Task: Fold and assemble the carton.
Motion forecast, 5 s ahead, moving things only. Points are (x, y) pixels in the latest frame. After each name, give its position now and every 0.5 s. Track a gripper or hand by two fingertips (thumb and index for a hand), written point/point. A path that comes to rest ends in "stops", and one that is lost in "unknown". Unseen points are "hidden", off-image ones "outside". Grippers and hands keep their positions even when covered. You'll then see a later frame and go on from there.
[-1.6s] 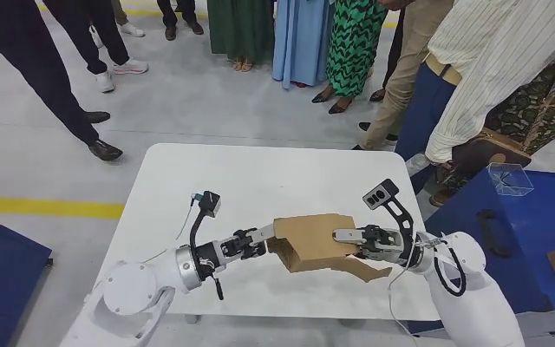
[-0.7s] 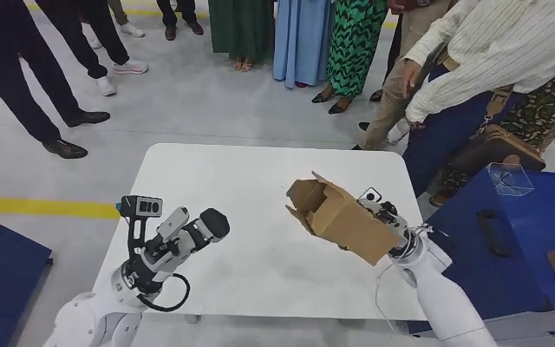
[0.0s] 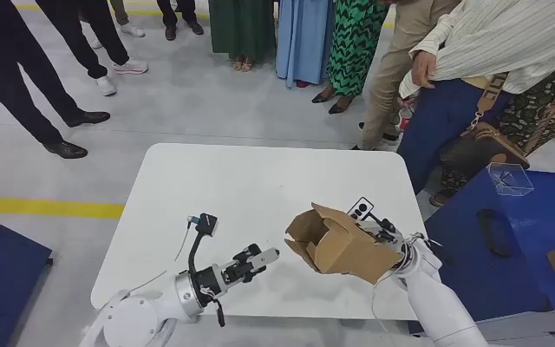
brown cardboard carton: (342, 244) (340, 243) (337, 242) (332, 245) (334, 253) (337, 253) (332, 263) (336, 270) (342, 274) stops
bystander's hand: (431, 77)/(433, 88) (428, 83)/(430, 93) (426, 89)/(428, 99) (435, 90)/(436, 102) (435, 90)/(435, 103) (427, 79)/(424, 92) (426, 79)/(425, 94) (426, 86)/(427, 101) (425, 91)/(428, 106) stops
robot's left gripper: (266, 253)/(276, 251) (283, 254)/(301, 255) (280, 244)/(298, 241) (270, 239)/(287, 237) (272, 247)/(300, 249) (278, 248)/(305, 251) (236, 218)/(248, 227) (243, 231)/(274, 254) (264, 247)/(297, 276) (274, 250)/(308, 278) (280, 250)/(316, 275)
robot's right gripper: (357, 224)/(356, 224) (353, 231)/(353, 232) (351, 226)/(350, 226) (342, 242)/(341, 242) (345, 246)/(344, 246) (346, 249)/(345, 250) (340, 240)/(340, 240) (341, 251)/(340, 252) (346, 251)/(346, 252) (343, 253)/(343, 254) (341, 253)/(341, 253)

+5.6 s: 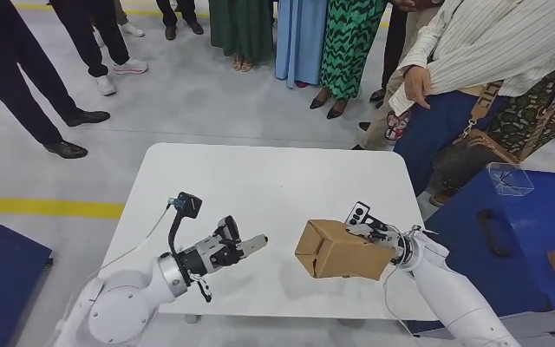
brown cardboard carton: (342, 250) (342, 250) (319, 206) (309, 237) (305, 241) (297, 237) stops
robot's left gripper: (239, 224)/(266, 240) (220, 208)/(227, 218) (220, 208)/(227, 218) (220, 208)/(227, 218) (220, 208)/(227, 218) (220, 208)/(227, 218) (220, 208)/(227, 218) (220, 208)/(227, 218) (227, 230)/(268, 229) (243, 235)/(285, 237) (250, 235)/(292, 237)
robot's right gripper: (346, 230)/(346, 230) (346, 230)/(346, 230) (319, 186)/(319, 186) (330, 240)/(330, 240) (320, 241)/(308, 242) (343, 181)/(309, 189) (349, 174)/(331, 191) (349, 175)/(334, 189) (336, 199)/(345, 225) (323, 217)/(350, 233) (309, 235)/(345, 240)

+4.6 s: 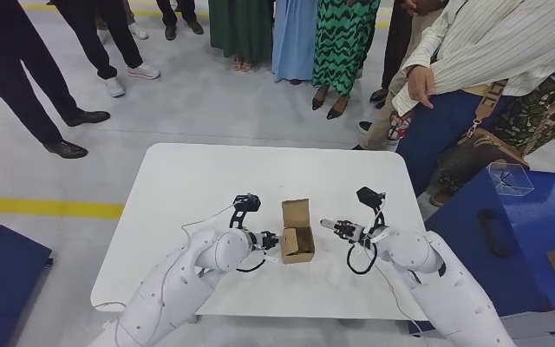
brown cardboard carton: (297, 237) (298, 237) (295, 237) (295, 237) (295, 237) (296, 237) (300, 238) (294, 239) (290, 252) stops
robot's left gripper: (246, 236)/(288, 238) (250, 235)/(293, 238) (250, 231)/(292, 234) (249, 207)/(289, 210) (270, 206)/(305, 215) (280, 209)/(299, 215) (292, 213)/(292, 213) (282, 221)/(282, 221) (266, 231)/(295, 245) (276, 242)/(306, 261) (283, 248)/(313, 274)
robot's right gripper: (320, 221)/(351, 234) (306, 236)/(343, 240) (301, 233)/(339, 237) (300, 228)/(332, 235) (316, 235)/(347, 239) (318, 231)/(349, 236) (315, 228)/(347, 233) (314, 224)/(347, 229) (313, 238)/(349, 236) (313, 262)/(349, 253) (303, 257)/(339, 250)

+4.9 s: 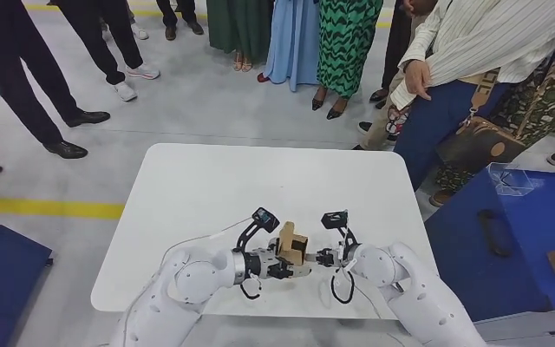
robot's left gripper: (282, 247)/(312, 272) (286, 245)/(317, 270) (287, 233)/(320, 257) (290, 233)/(319, 250) (288, 235)/(314, 242) (290, 236)/(316, 242) (293, 240)/(320, 245) (294, 239)/(321, 245) (293, 241)/(321, 247) (287, 229)/(313, 236) (292, 225)/(314, 244)
robot's right gripper: (303, 258)/(340, 251) (302, 257)/(339, 249) (303, 252)/(339, 247) (307, 236)/(341, 234) (308, 231)/(339, 229) (304, 243)/(339, 237) (304, 244)/(338, 238) (306, 241)/(341, 237) (305, 240)/(340, 237) (300, 246)/(336, 241) (305, 236)/(339, 238)

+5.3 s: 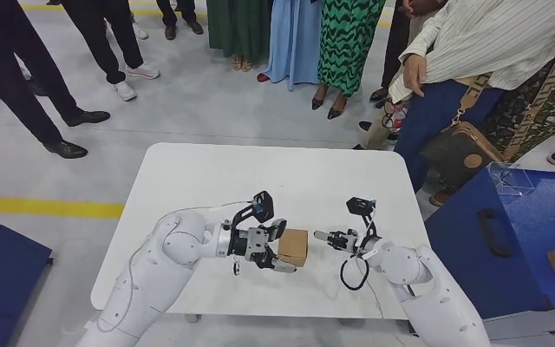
brown cardboard carton: (293, 248) (293, 248) (293, 248) (294, 248) (295, 248) (296, 247) (300, 246) (306, 243) (311, 241) (311, 236) (302, 242)
bystander's hand: (423, 82)/(423, 96) (429, 85)/(429, 100) (434, 88)/(436, 103) (436, 89)/(438, 104) (434, 88)/(434, 103) (433, 88)/(431, 102) stops
robot's left gripper: (289, 228)/(295, 273) (289, 228)/(295, 275) (285, 230)/(289, 282) (280, 222)/(280, 271) (286, 220)/(288, 267) (290, 224)/(291, 263) (294, 227)/(294, 259) (302, 211)/(307, 241) (302, 218)/(306, 249) (311, 221)/(317, 234) (281, 251)/(294, 243)
robot's right gripper: (313, 234)/(346, 238) (313, 234)/(346, 239) (316, 234)/(350, 241) (314, 234)/(349, 240) (317, 233)/(351, 240) (319, 233)/(353, 239) (322, 229)/(356, 237) (335, 216)/(365, 227) (337, 221)/(367, 232) stops

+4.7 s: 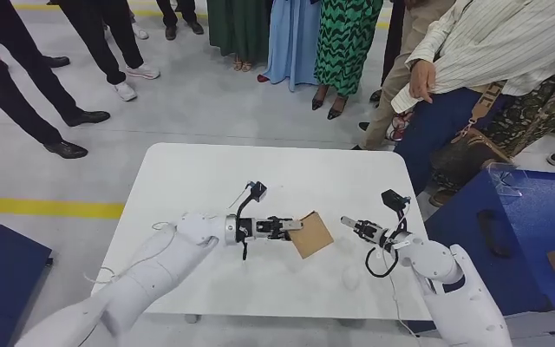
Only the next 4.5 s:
brown cardboard carton: (310, 234) (296, 247) (290, 252) stops
bystander's hand: (431, 88)/(431, 102) (427, 87)/(427, 102) (430, 78)/(424, 100) (436, 74)/(425, 100) (441, 75)/(429, 100) (438, 79)/(429, 101) (425, 86)/(424, 101) (416, 89)/(419, 100) stops
robot's left gripper: (297, 229)/(302, 224) (271, 244)/(288, 236) (277, 185)/(294, 206) (311, 240)/(311, 241) (307, 252)/(307, 253) (303, 249)/(303, 249) (305, 244)/(305, 245) (305, 243)/(305, 243) (268, 218)/(268, 218) (235, 206)/(262, 240)
robot's right gripper: (340, 218)/(368, 232) (336, 219)/(364, 233) (328, 221)/(357, 234) (329, 221)/(357, 235) (328, 221)/(357, 234) (328, 223)/(357, 236) (328, 223)/(358, 236) (328, 224)/(357, 237) (322, 228)/(351, 240) (322, 228)/(351, 240)

